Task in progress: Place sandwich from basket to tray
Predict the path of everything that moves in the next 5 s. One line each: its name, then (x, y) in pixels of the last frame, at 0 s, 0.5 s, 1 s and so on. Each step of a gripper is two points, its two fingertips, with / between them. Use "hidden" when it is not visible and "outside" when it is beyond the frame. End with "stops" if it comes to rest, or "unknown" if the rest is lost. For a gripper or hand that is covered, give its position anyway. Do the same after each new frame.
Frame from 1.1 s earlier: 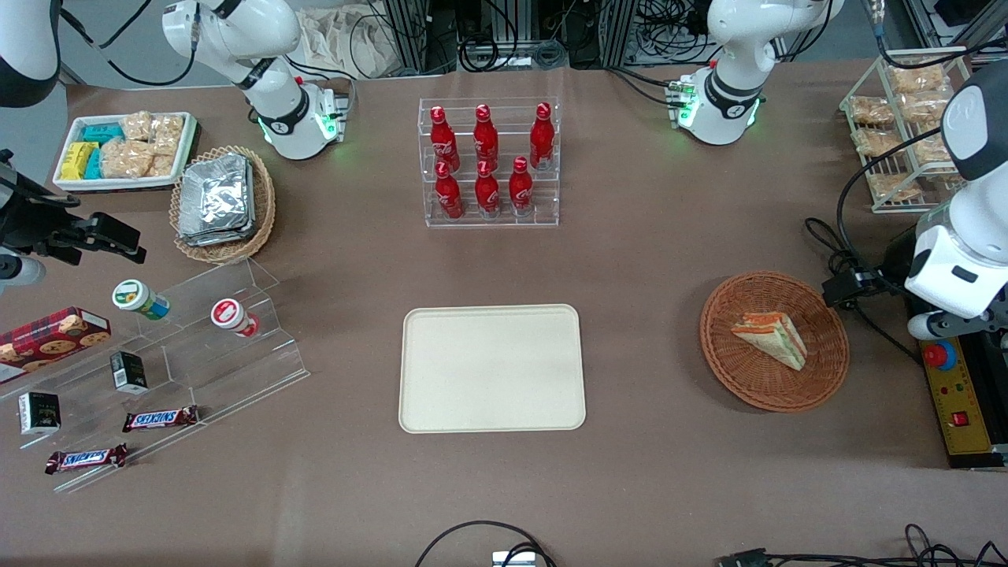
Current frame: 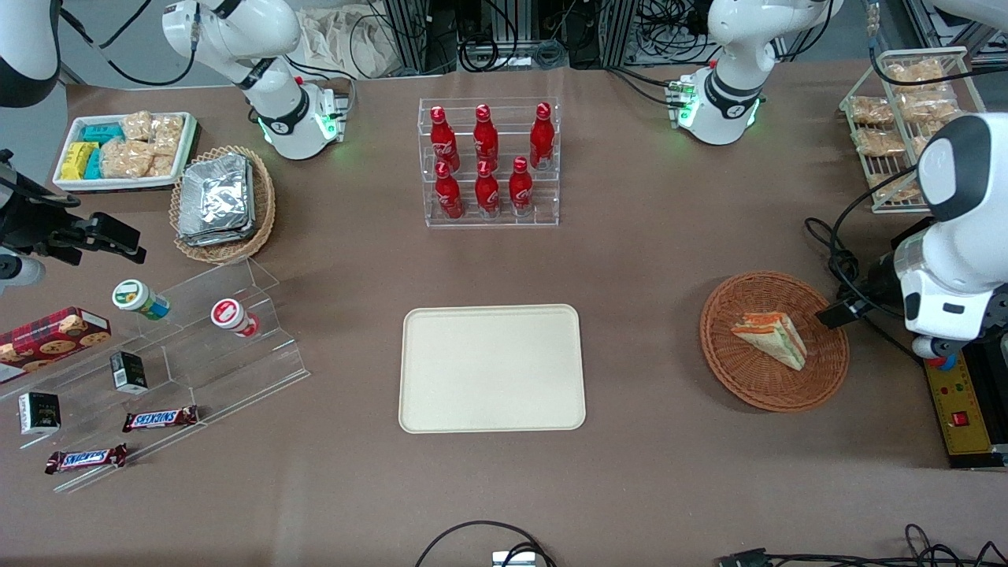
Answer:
wrapped triangular sandwich: (772, 337) (772, 337) (772, 337) (772, 337) (772, 337) (772, 337) (772, 337) (763, 346) (747, 362) (730, 378) (607, 374)
gripper: (823, 316)/(865, 287) (807, 318)/(838, 282) (797, 332)/(820, 293) (784, 336)/(807, 299) (774, 339)/(796, 303) (764, 330)/(789, 296) (766, 336)/(787, 302) (775, 336)/(781, 325) (803, 348)/(808, 339) (758, 363)/(766, 359) (598, 352)/(606, 351)

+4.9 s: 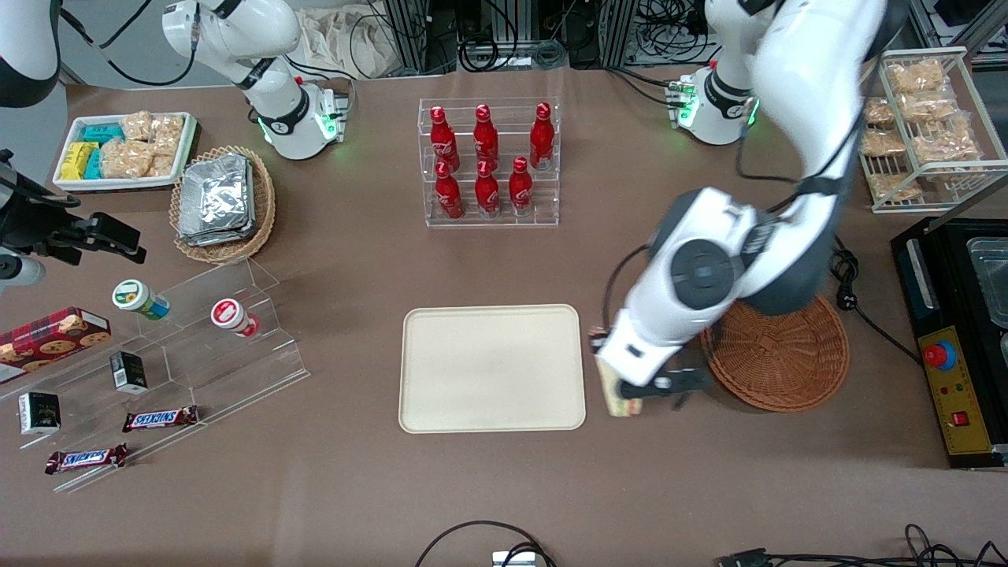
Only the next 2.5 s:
wrapped triangular sandwich: (617, 376) (547, 361) stops
gripper: (617, 354)/(626, 353) (547, 345)/(554, 345) (541, 348)/(567, 348) (609, 354)/(659, 347) (690, 303)/(740, 288) (752, 279)/(805, 265)

